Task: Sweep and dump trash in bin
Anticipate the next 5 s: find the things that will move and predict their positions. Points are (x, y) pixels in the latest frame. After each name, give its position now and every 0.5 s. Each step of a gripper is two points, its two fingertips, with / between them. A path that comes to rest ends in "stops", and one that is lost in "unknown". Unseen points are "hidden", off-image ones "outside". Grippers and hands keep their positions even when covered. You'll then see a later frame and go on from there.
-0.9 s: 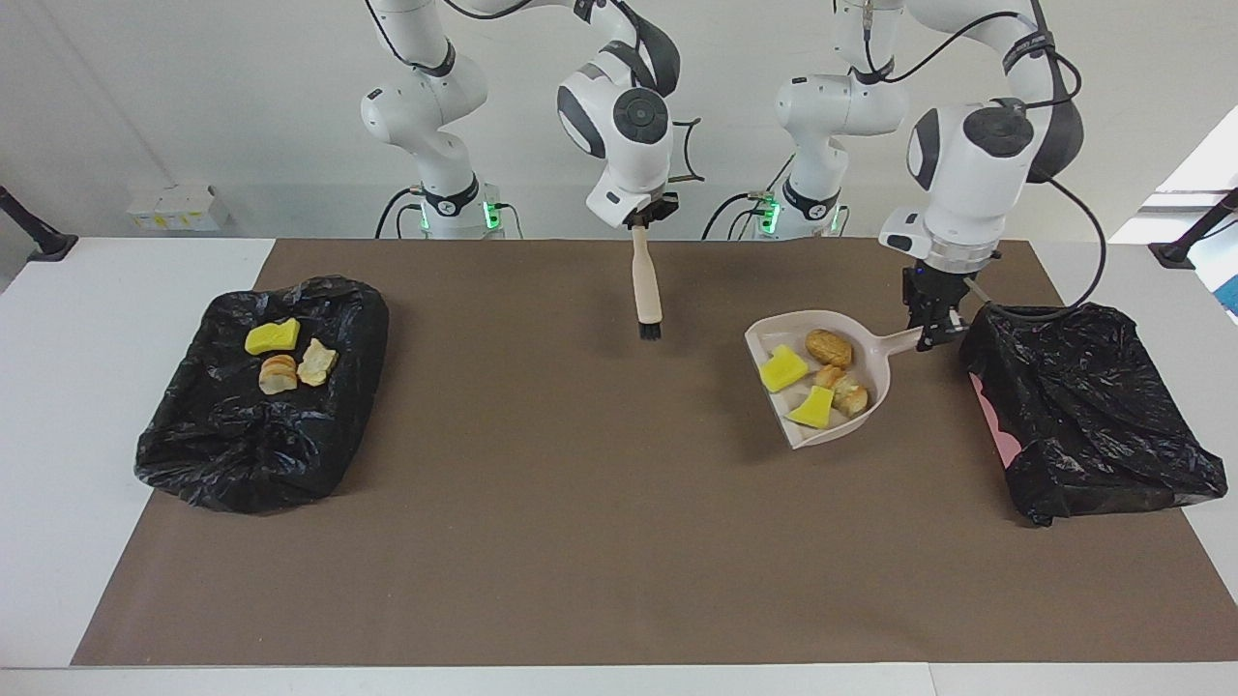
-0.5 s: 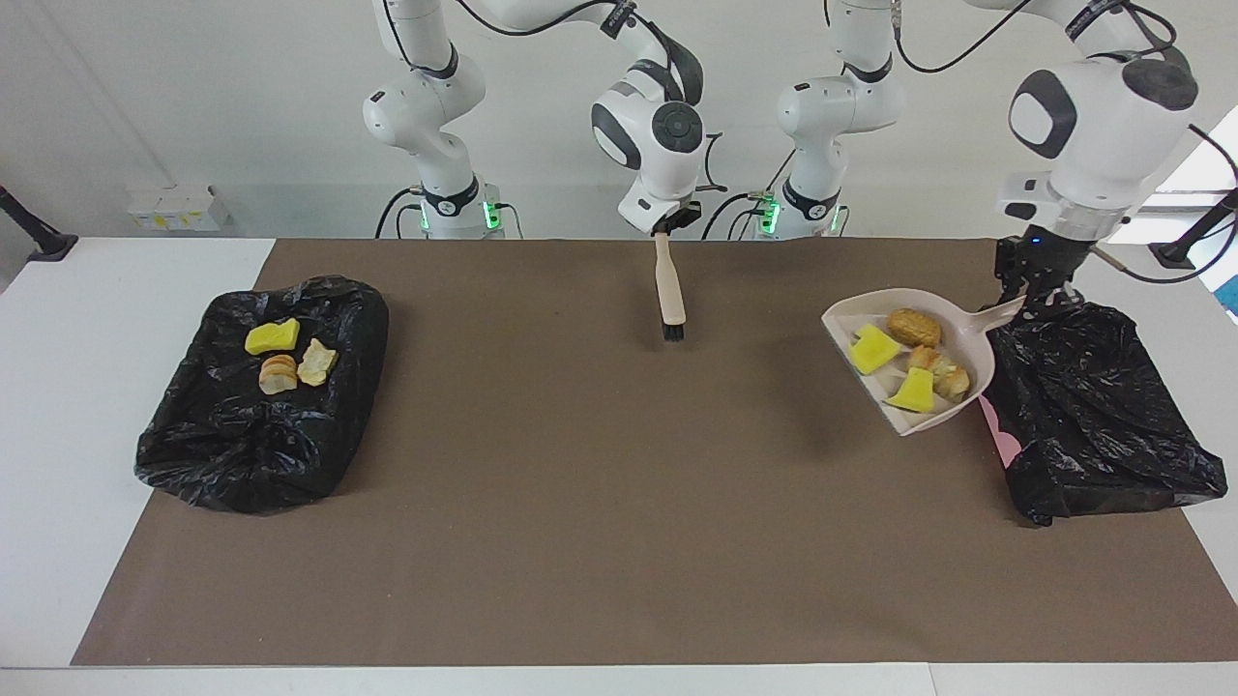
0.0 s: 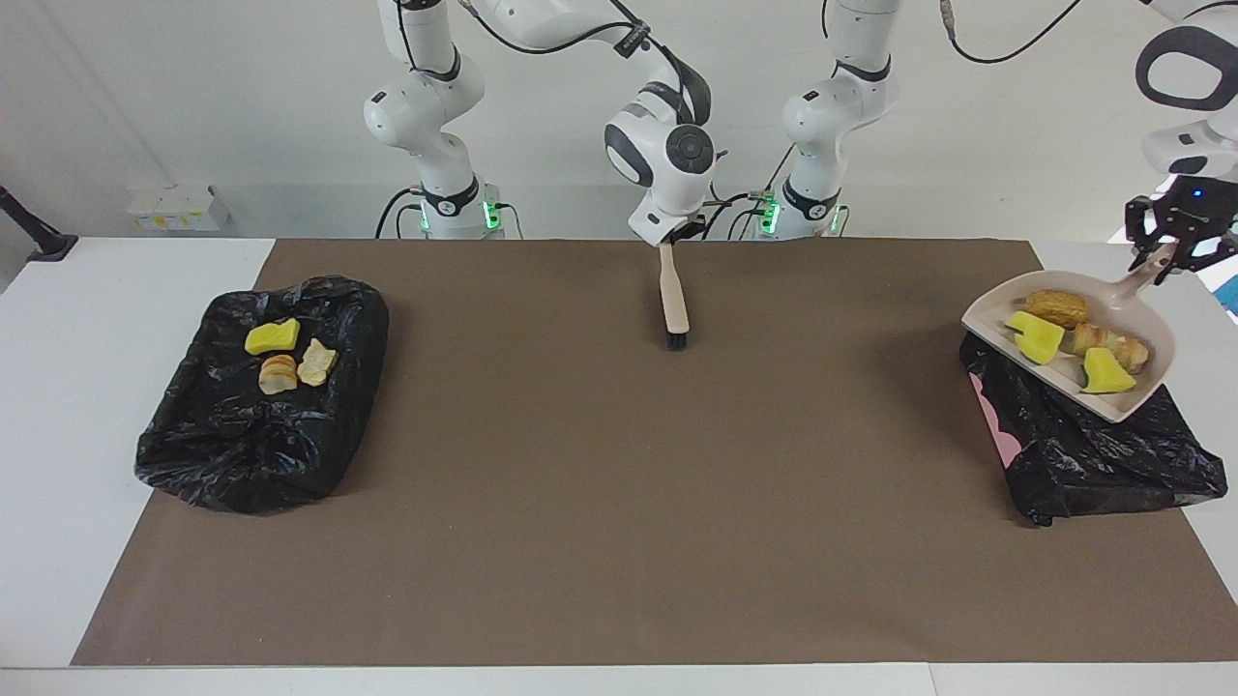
beige dustpan: (1076, 338) (1165, 336) (1185, 334) (1197, 330) (1186, 318) (1134, 332) (1033, 367) (916, 410) (807, 446) (716, 461) (685, 454)
yellow sponge: (1035, 334) (1126, 336) (1109, 346) (1079, 370) (1092, 372) hidden hidden (1097, 373) stops
yellow and green sponge: (1107, 371) (1207, 369) (1174, 378) (1100, 403) (1098, 405) (1097, 406) hidden (1097, 406) stops
brown oval bread roll: (1056, 305) (1148, 304) (1142, 307) (1128, 324) (1079, 353) hidden hidden (1062, 363) stops
striped bread piece: (1108, 344) (1207, 338) (1184, 346) (1129, 381) (1137, 404) stops
robot's left gripper: (1139, 269)/(1161, 280) outside outside outside outside (1231, 231)/outside (1089, 271)/(1112, 280) (938, 307)/(960, 312) (781, 364)/(800, 366) (709, 373)/(727, 375) (683, 369)/(701, 372)
robot's right gripper: (657, 243)/(670, 242) (652, 246)/(688, 245) (640, 249)/(688, 247) (584, 248)/(639, 246) (492, 277)/(553, 271) (386, 288)/(453, 288) (295, 292)/(366, 293) (268, 281)/(337, 282) (276, 277)/(347, 277) (279, 260)/(350, 260) (289, 260)/(359, 258)

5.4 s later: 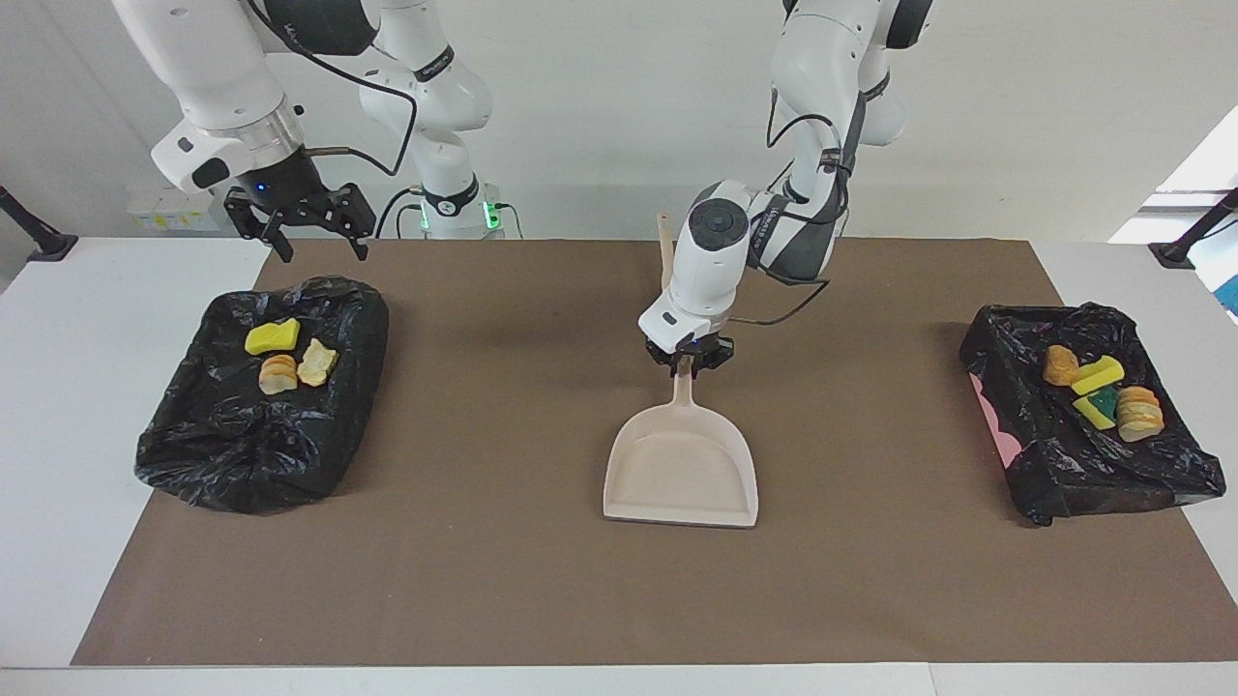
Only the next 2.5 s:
robot's left gripper: (673, 374)/(691, 376) (674, 375)/(718, 377) (760, 363)/(819, 365) (900, 297)/(967, 302) (978, 246)/(1053, 254) (981, 246)/(1057, 256)

